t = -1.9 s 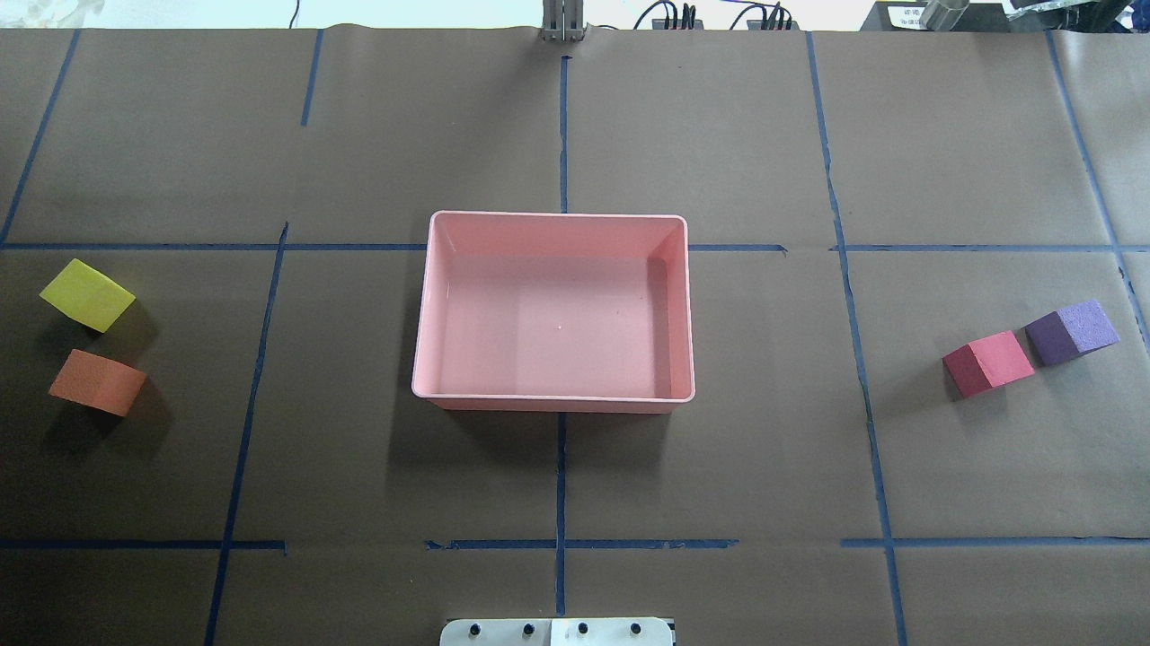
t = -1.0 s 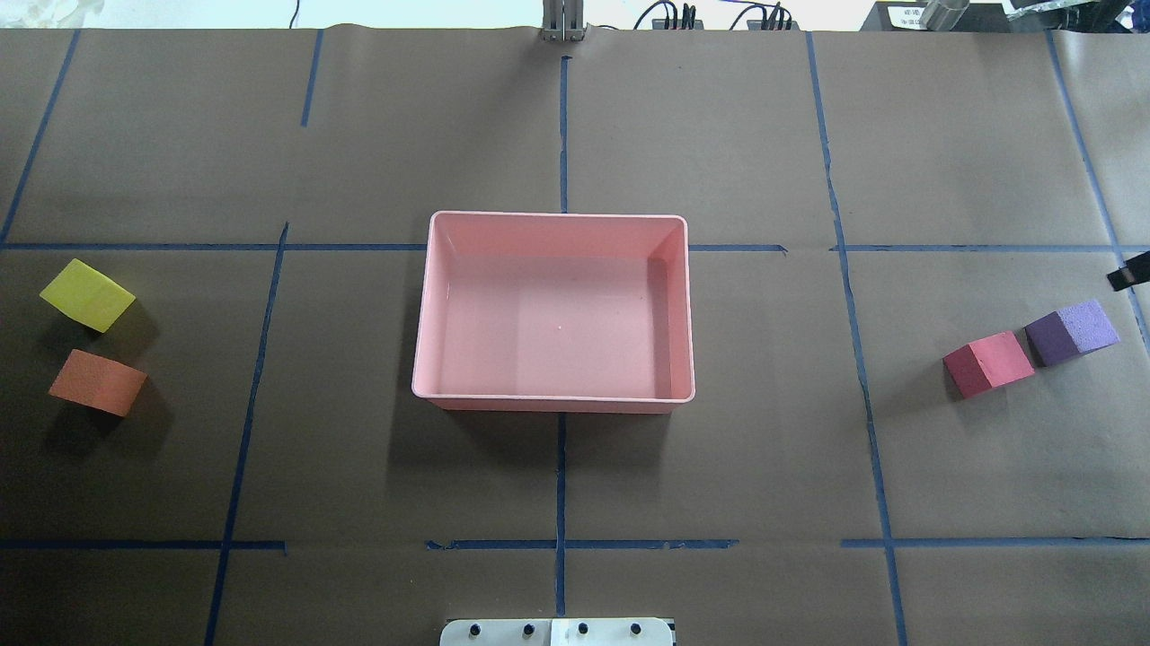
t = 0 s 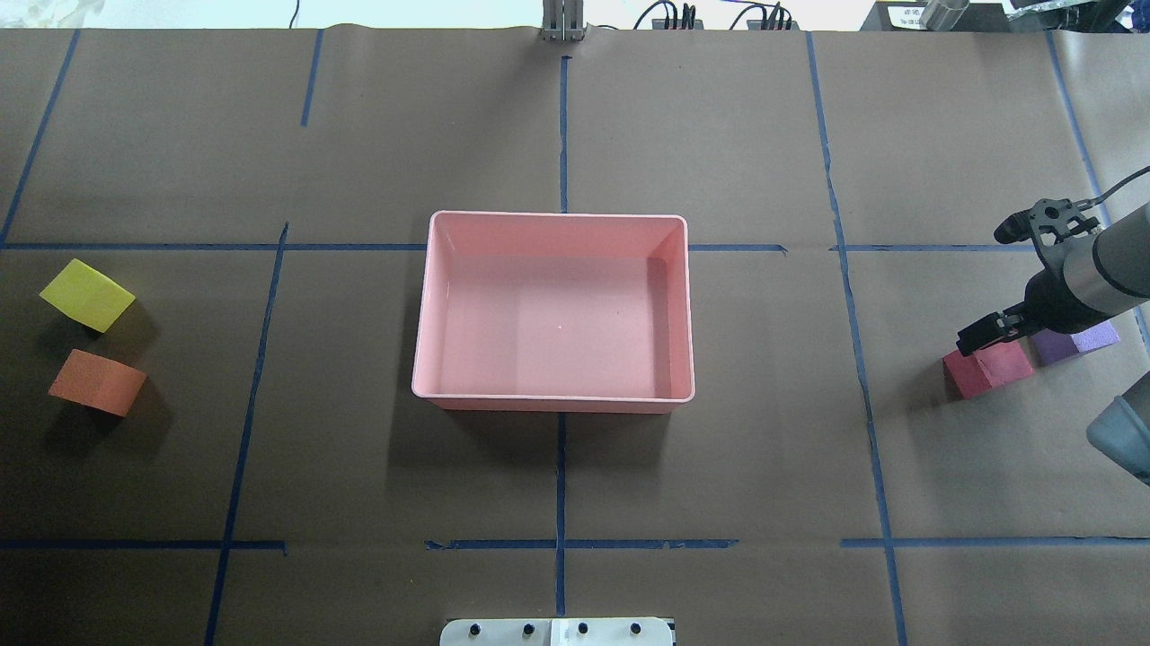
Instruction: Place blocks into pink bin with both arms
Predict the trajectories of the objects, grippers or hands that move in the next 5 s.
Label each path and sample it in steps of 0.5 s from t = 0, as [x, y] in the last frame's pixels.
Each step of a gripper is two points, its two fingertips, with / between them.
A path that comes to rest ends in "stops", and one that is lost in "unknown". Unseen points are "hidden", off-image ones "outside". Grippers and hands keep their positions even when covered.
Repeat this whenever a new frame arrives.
red block: [988, 364] [984, 359] [980, 354] [941, 326] [807, 291] [685, 307] [619, 327] [598, 337] stops
robot's left gripper: outside outside outside outside outside outside outside outside outside outside/[14, 268] [38, 261]/[81, 290]
robot's right gripper: [962, 347]/[1021, 328] [959, 375]/[1016, 356] [956, 372]/[995, 358] [904, 332]/[945, 320] [764, 292]/[812, 287] [629, 315]/[680, 317] [584, 317]/[658, 323] [622, 272]/[697, 278] [738, 225]/[810, 220] [916, 208]/[981, 189] [1017, 218]/[1079, 192]

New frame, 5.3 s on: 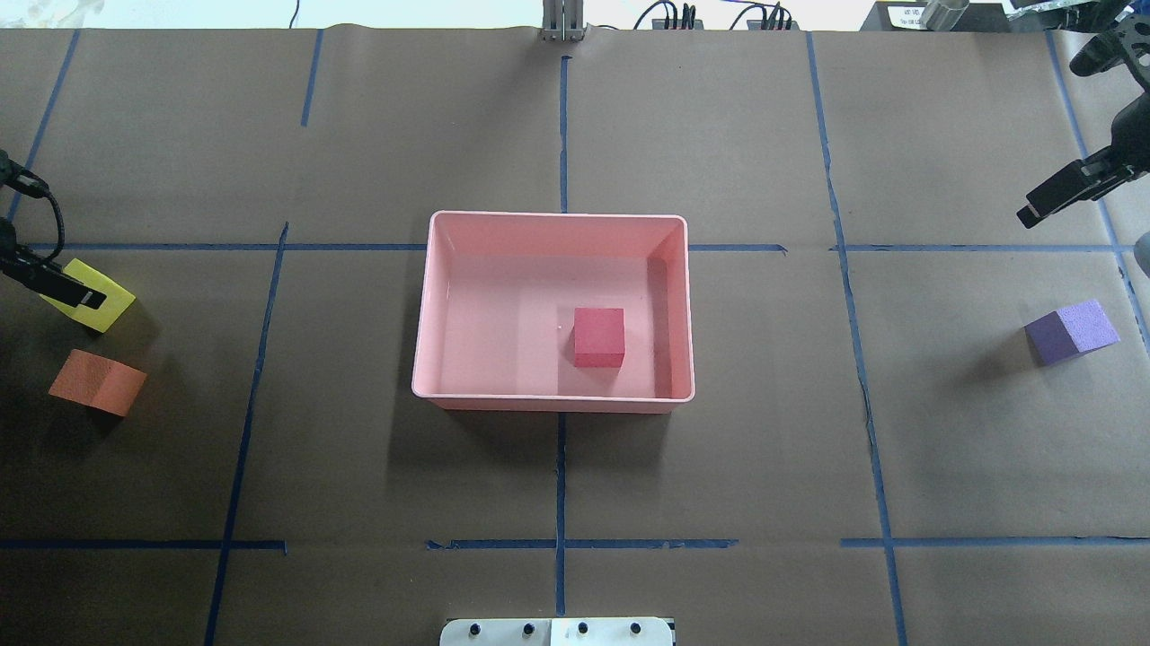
yellow block: [88, 294] [97, 297] [123, 282] [185, 240] [297, 214] [427, 272] [471, 336] [467, 361] stops
purple block: [1071, 332] [1071, 332] [1071, 332] [1071, 332] [1071, 332] [1071, 332] [1071, 332] [1071, 332] [1071, 332] [1054, 321] [1005, 276]
robot's left gripper: [61, 279]/[103, 307] [72, 296]/[116, 322] [105, 285]/[134, 301] [173, 225]/[206, 235] [307, 226]/[348, 228] [441, 296]/[485, 295] [446, 312]/[522, 309] [450, 316]/[526, 314] [450, 317]/[525, 315] [449, 317]/[524, 315] [394, 302]/[468, 312]
robot's right gripper: [1025, 220]/[1086, 195] [1026, 223]/[1087, 197] [1032, 223]/[1092, 197] [1054, 233]/[1113, 208] [1066, 243]/[1125, 218] [1080, 257]/[1139, 229] [1099, 302]/outside [1066, 333]/[1124, 310] [1052, 350]/[1107, 328] [1036, 336]/[1072, 321] [978, 287]/[1018, 274]

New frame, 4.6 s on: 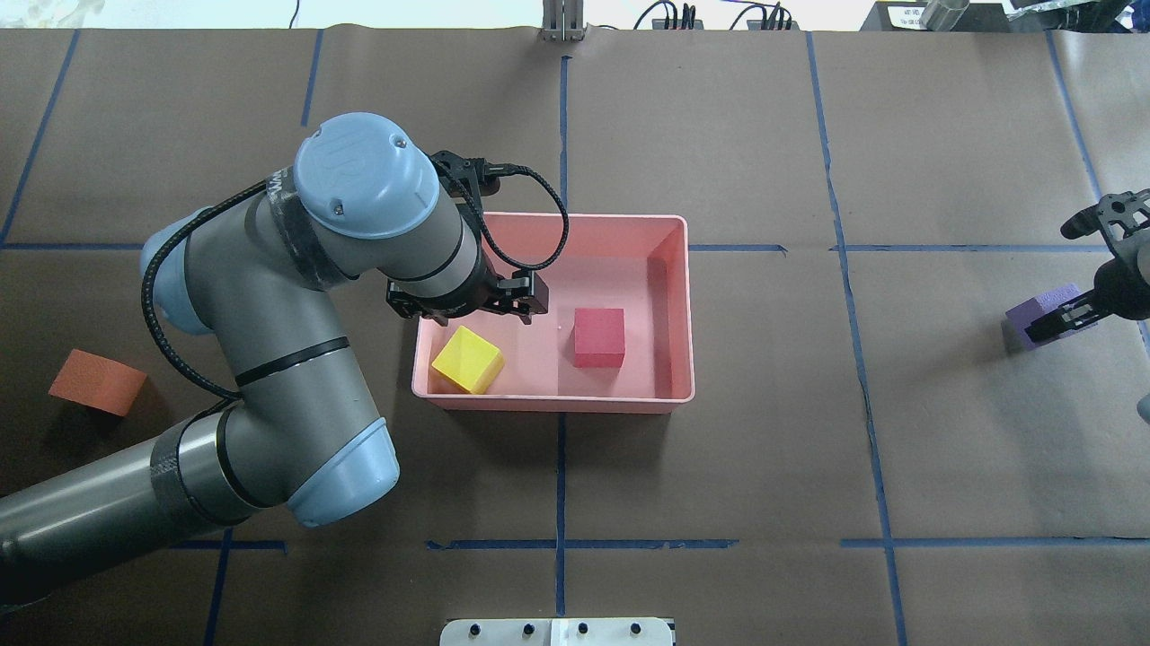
purple block: [1049, 318] [993, 265] [832, 263] [684, 278] [574, 283] [520, 315] stops
robot's left gripper: [446, 316]/[522, 315] [371, 293]/[444, 306] [226, 248]/[291, 276] [86, 231]/[146, 267] [56, 246]/[113, 283] [25, 271]/[81, 308] outside/[54, 334] [25, 339]/[87, 355] [55, 372]/[116, 389] [73, 388]/[130, 405] [102, 385]/[138, 397]
robot's right gripper: [1028, 330]/[1064, 314] [957, 274]/[998, 263] [805, 254]/[852, 251] [657, 278]/[707, 281] [550, 285]/[600, 291] [493, 268]/[567, 279] [545, 241]/[621, 249] [628, 242]/[704, 246] [650, 247]/[725, 249] [659, 249]/[734, 250] [677, 231]/[752, 229]

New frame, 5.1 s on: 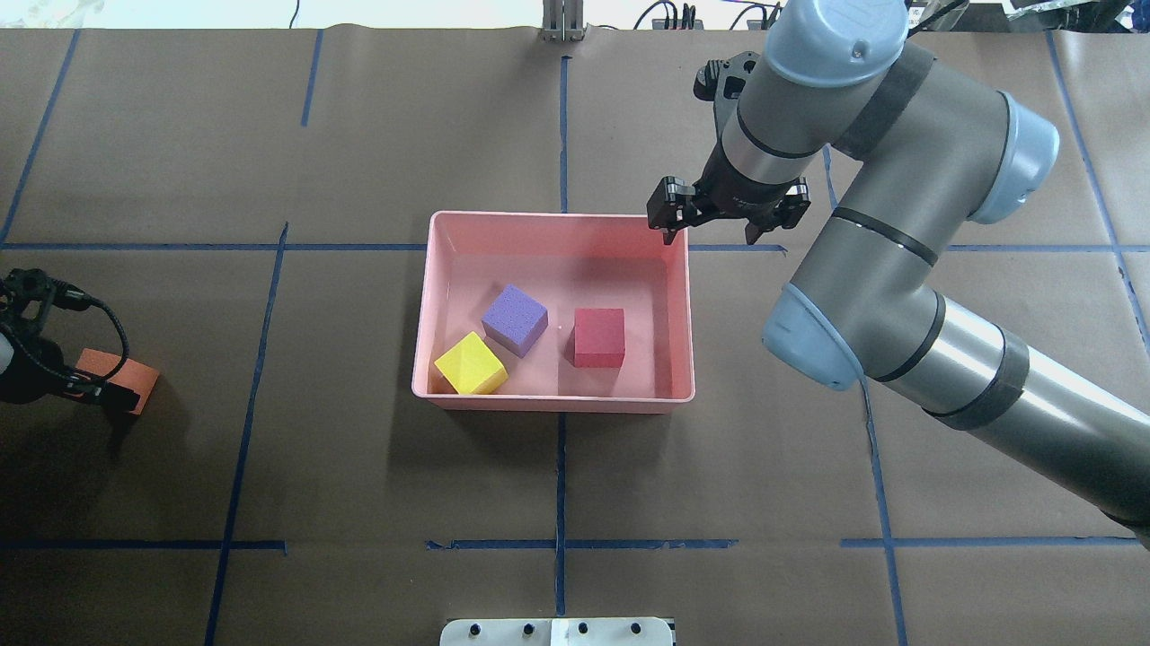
orange block: [111, 382] [196, 314] [362, 286] [531, 258] [580, 281] [590, 280] stops
robot's left gripper: [111, 378]/[146, 390] [180, 326]/[219, 336] [324, 283]/[370, 286] [506, 268]/[553, 266] [551, 253]/[627, 248] [419, 232]/[493, 240] [185, 194]/[255, 218] outside outside outside outside
robot's right gripper: [688, 224]/[763, 221] [780, 200]/[853, 189] [905, 196]/[971, 174] [995, 203]/[1058, 176] [1007, 209]/[1070, 181] [1064, 218]/[1124, 189] outside outside stops

